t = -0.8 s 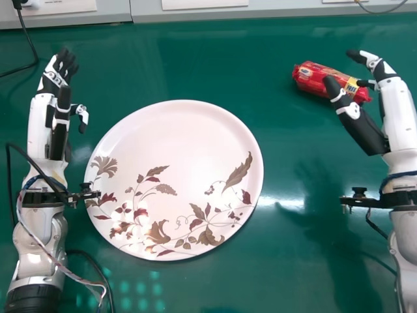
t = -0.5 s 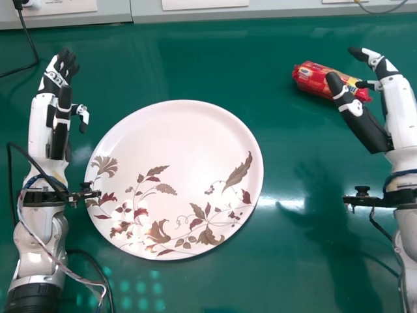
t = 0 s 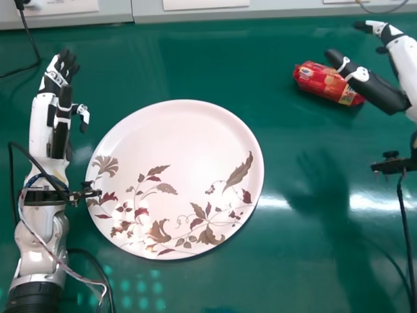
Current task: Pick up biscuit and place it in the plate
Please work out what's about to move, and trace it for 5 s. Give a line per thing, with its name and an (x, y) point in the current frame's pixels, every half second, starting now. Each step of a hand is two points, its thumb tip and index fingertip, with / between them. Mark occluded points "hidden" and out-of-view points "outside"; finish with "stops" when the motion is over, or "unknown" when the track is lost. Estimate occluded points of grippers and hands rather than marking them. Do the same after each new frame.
red biscuit packet: (331, 83) (331, 83) (331, 83) (331, 83) (331, 83) (330, 83) (329, 82) (330, 76) (330, 75) (314, 47) (264, 37)
left robot hand: (66, 87)/(66, 50) (66, 86)/(67, 48) (65, 87)/(66, 47) (65, 87)/(65, 49) (65, 87)/(65, 49) (65, 87)/(64, 48) (63, 89)/(61, 46) (59, 89)/(57, 43) (56, 90)/(54, 43) stops
right robot hand: (327, 53)/(354, 25) (328, 50)/(356, 31) (316, 69)/(342, 52) (304, 86)/(335, 65) (306, 88)/(337, 68) (308, 90)/(339, 70) (310, 93)/(340, 73) (318, 84)/(344, 67) (320, 79)/(343, 62) (304, 51)/(330, 35) (254, 48)/(281, 22)

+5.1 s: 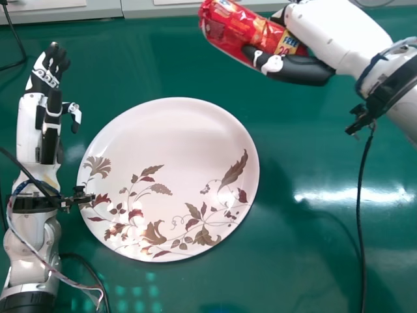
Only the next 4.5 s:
red biscuit packet: (253, 37) (197, 106) (165, 145) (166, 140) (168, 156) (171, 157) stops
left robot hand: (55, 89)/(55, 43) (57, 88)/(56, 43) (57, 87)/(57, 43) (57, 87)/(57, 43) (57, 87)/(57, 43) (57, 87)/(57, 42) (63, 87)/(62, 48) (65, 86)/(64, 49) (67, 86)/(66, 49) (68, 85)/(68, 49)
right robot hand: (243, 49)/(269, 21) (190, 117)/(210, 89) (159, 155)/(175, 127) (160, 150)/(175, 122) (172, 168)/(166, 112) (189, 129)/(194, 76) (257, 88)/(272, 53) (296, 75)/(301, 50) (334, 63)/(329, 46) (357, 55)/(346, 44)

